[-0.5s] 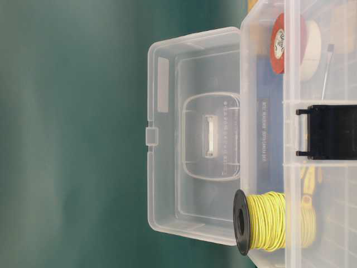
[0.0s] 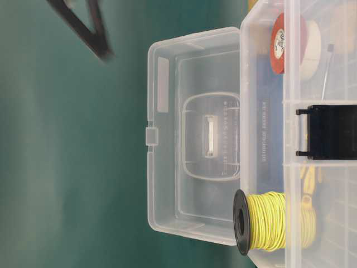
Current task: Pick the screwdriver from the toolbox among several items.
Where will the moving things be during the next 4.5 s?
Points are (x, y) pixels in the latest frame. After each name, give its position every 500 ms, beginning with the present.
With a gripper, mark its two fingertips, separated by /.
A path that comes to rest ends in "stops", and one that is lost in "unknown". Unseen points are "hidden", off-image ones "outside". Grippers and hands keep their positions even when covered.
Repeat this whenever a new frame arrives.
yellow-handled screwdriver: (315, 143) (315, 143) (315, 143) (310, 147) (304, 152) (298, 156) hidden hidden hidden hidden
black robot gripper: (106, 60)/(112, 55) (201, 119)/(208, 113) (296, 178)/(303, 172) (312, 186)/(319, 178) (310, 183)/(317, 174) (308, 180)/(315, 169) outside outside (174, 30)/(181, 25) outside

